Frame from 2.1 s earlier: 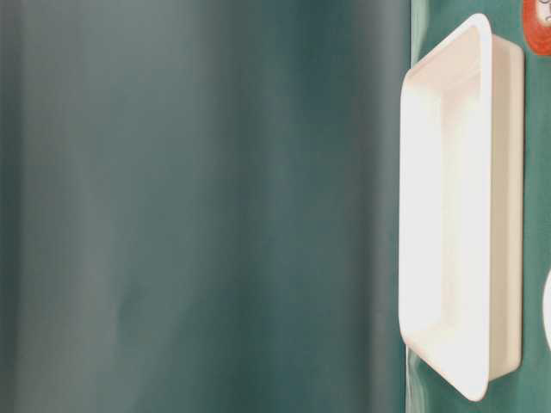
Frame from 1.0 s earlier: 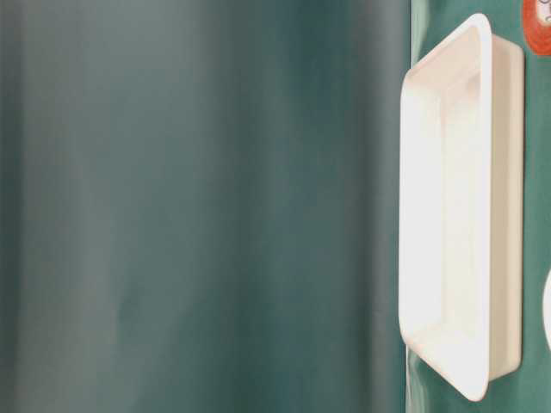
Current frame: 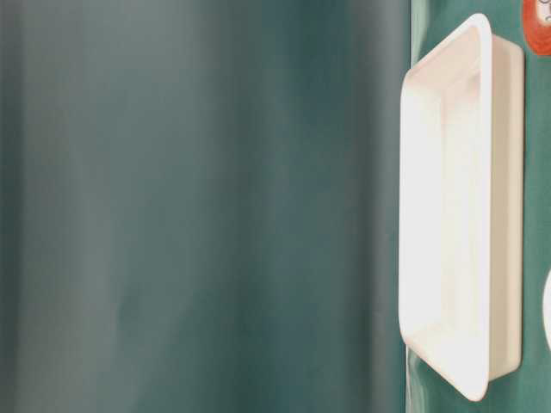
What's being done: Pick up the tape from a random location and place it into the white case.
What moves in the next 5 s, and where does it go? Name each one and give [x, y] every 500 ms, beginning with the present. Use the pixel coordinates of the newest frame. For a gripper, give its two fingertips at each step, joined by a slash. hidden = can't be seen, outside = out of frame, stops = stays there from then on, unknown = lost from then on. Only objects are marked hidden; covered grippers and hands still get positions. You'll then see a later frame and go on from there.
left gripper: outside outside outside outside [149, 241]/[132, 246] [201, 218]/[199, 249] [261, 213]/[276, 263] [313, 225]/[341, 283] [331, 216]/[367, 277] [410, 207]/[445, 268] [530, 202]/[549, 272]

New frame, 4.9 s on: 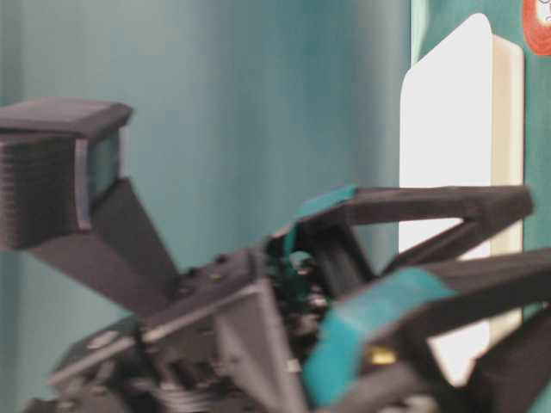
black tape roll: hidden hidden hidden hidden hidden hidden hidden [330, 331] [123, 348] [101, 355] [85, 358]
left gripper: [530, 202]/[549, 272] outside outside outside outside outside outside [328, 279]/[336, 311] [126, 299]/[129, 329] [104, 305]/[106, 333] [89, 307]/[89, 335]

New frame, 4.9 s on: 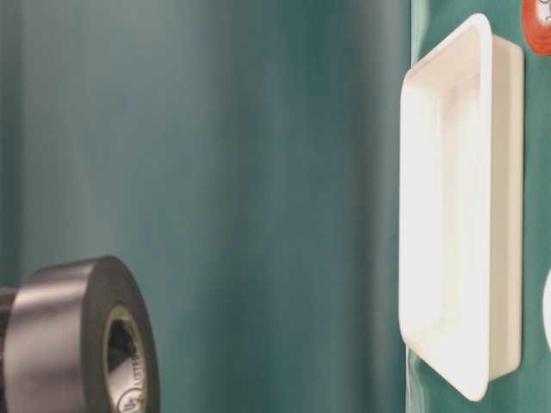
black tape roll: [83, 361] [103, 330] [145, 270] [174, 271] [186, 272] [196, 246] [213, 217] [232, 215] [329, 208] [419, 213] [440, 213]
left gripper: [86, 310]/[86, 337] [108, 291]/[110, 312] [150, 260]/[154, 264] [178, 270]/[180, 269] [189, 275]/[191, 272] [200, 249]/[201, 246] [217, 220]/[219, 218] [237, 219]/[238, 216] [334, 212]/[335, 209] [421, 216]/[423, 214] [429, 210]/[435, 210]

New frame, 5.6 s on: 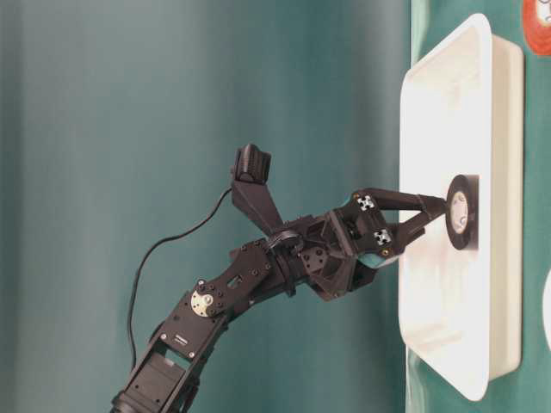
left gripper: [439, 204]/[449, 205] [381, 203]/[389, 205] [323, 202]/[330, 206] [266, 201]/[271, 206] [256, 232]/[263, 242] [172, 389]/[179, 358] outside outside outside outside outside

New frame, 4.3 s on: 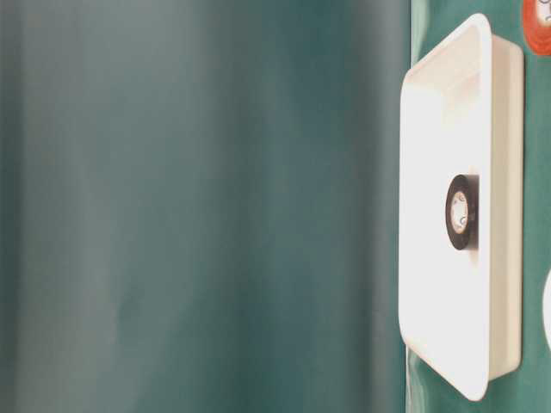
right gripper: outside outside outside [236, 89]/[258, 36] [247, 118]/[270, 77] [261, 112]/[283, 70] [281, 101]/[300, 60] [313, 81]/[334, 40] [320, 72]/[340, 31] [334, 74]/[357, 33] outside

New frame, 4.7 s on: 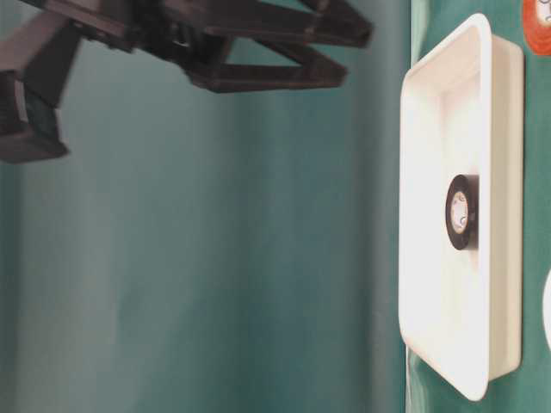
yellow tape roll: hidden hidden hidden hidden hidden hidden hidden [518, 41] [457, 43] [383, 45] [383, 44]
right gripper: [344, 76]/[370, 35] outside outside outside outside outside outside [508, 58]/[522, 40] [451, 57]/[464, 40] [381, 57]/[393, 40] [381, 56]/[393, 40]

